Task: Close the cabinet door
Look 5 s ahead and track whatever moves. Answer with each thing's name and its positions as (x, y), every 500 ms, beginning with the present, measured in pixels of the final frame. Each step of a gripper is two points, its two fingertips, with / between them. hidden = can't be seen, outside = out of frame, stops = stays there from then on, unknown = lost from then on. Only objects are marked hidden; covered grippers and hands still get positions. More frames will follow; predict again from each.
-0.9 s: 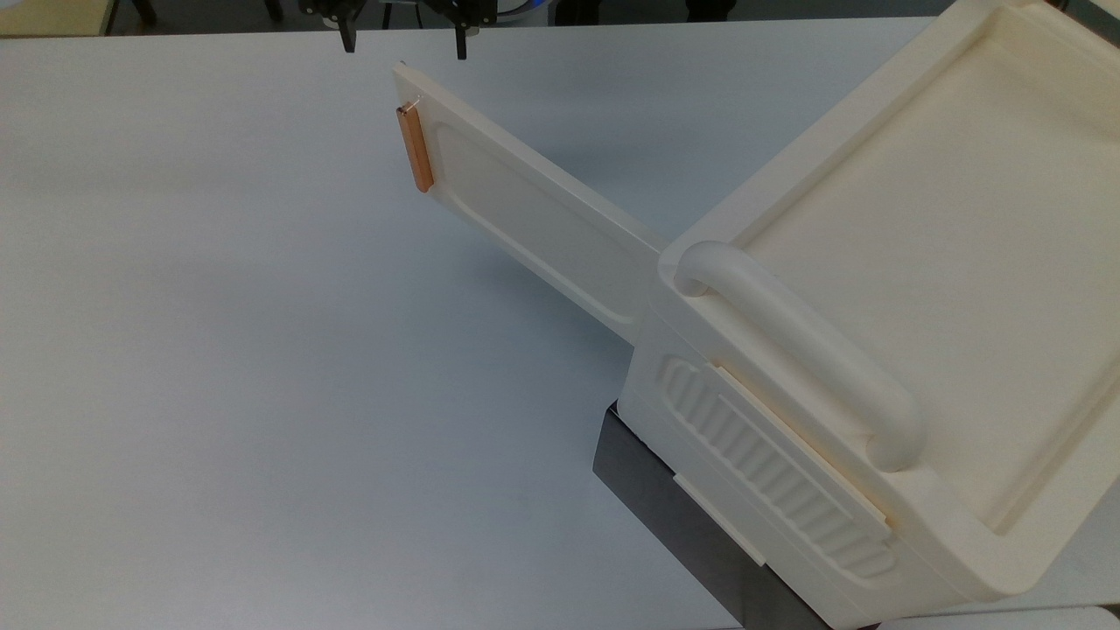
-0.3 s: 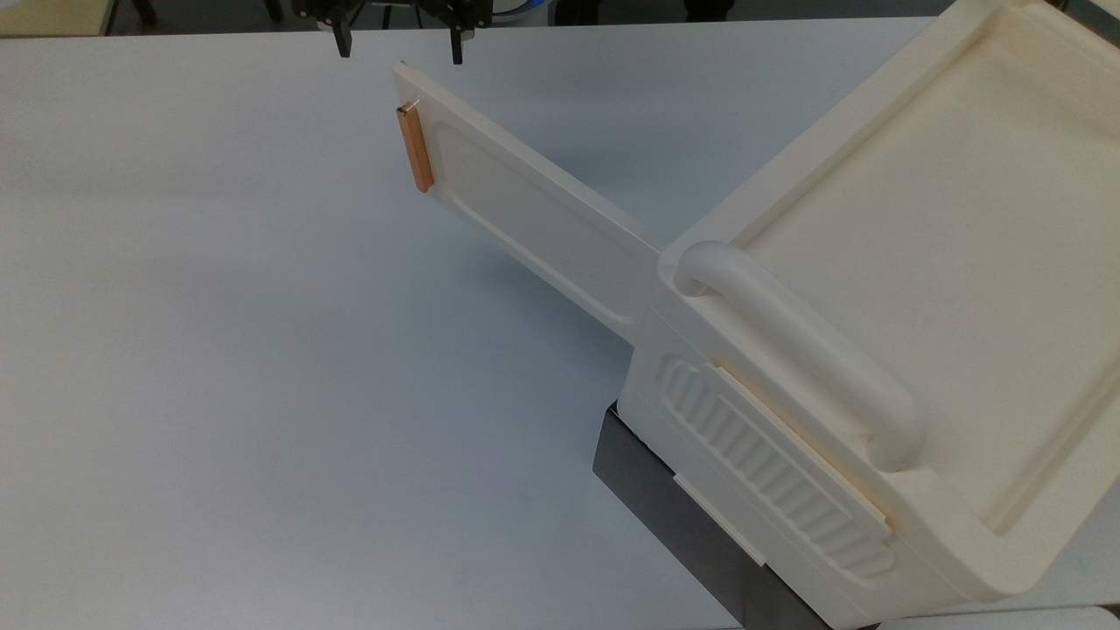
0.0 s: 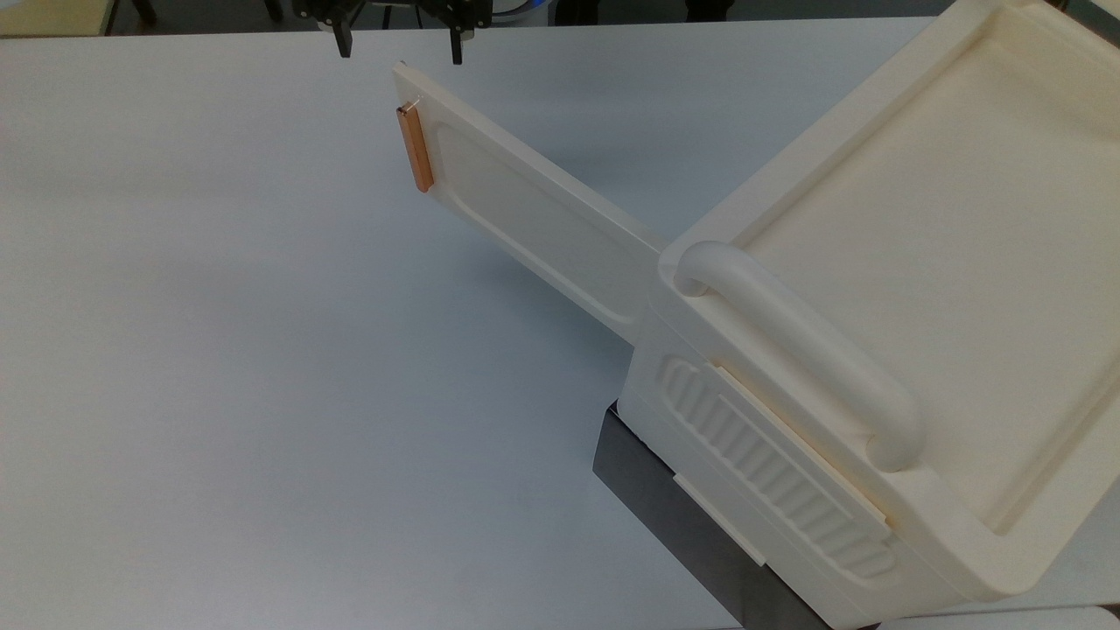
white cabinet door with orange handle: (532, 212) (532, 212) (532, 212) (532, 212) (532, 212) (543, 205) (652, 188) hidden hidden hidden hidden
gripper: (353, 53)/(454, 60) (394, 67)/(417, 68) (402, 67)/(403, 67) (371, 57)/(372, 57) (332, 95)/(333, 95) (415, 148)/(416, 148) (621, 125)/(623, 125) (718, 109)/(720, 109) (780, 136)/(781, 135) (657, 162)/(658, 162) (482, 127)/(483, 127)

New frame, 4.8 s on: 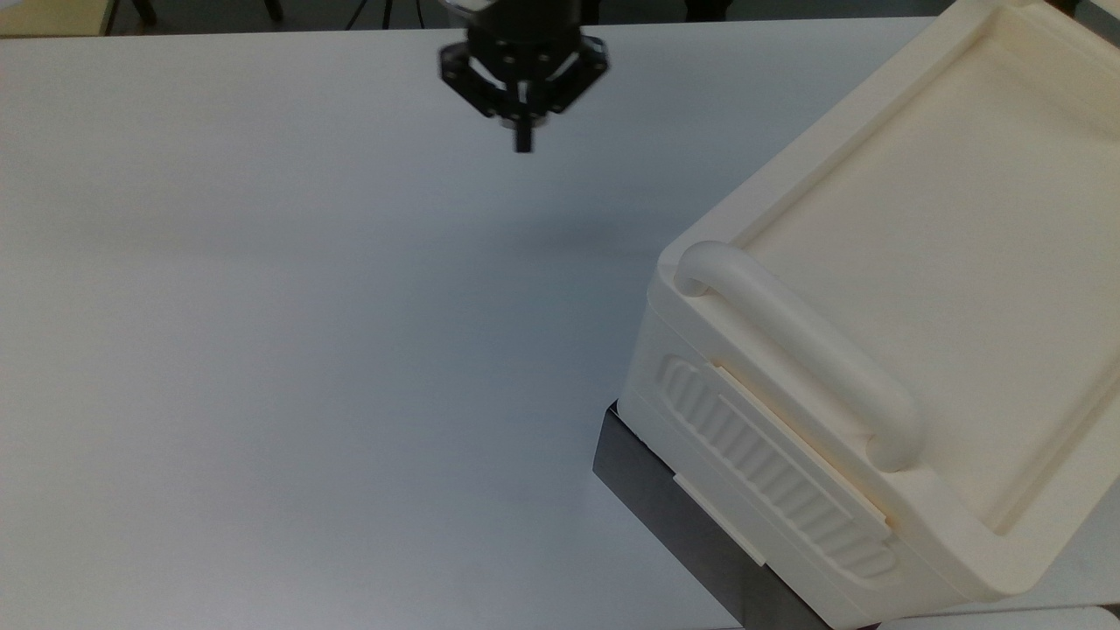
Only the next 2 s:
gripper: (526, 148)/(527, 148) (438, 91)/(441, 91) (412, 86)/(423, 87) (375, 74)/(452, 80) (364, 59)/(461, 66)

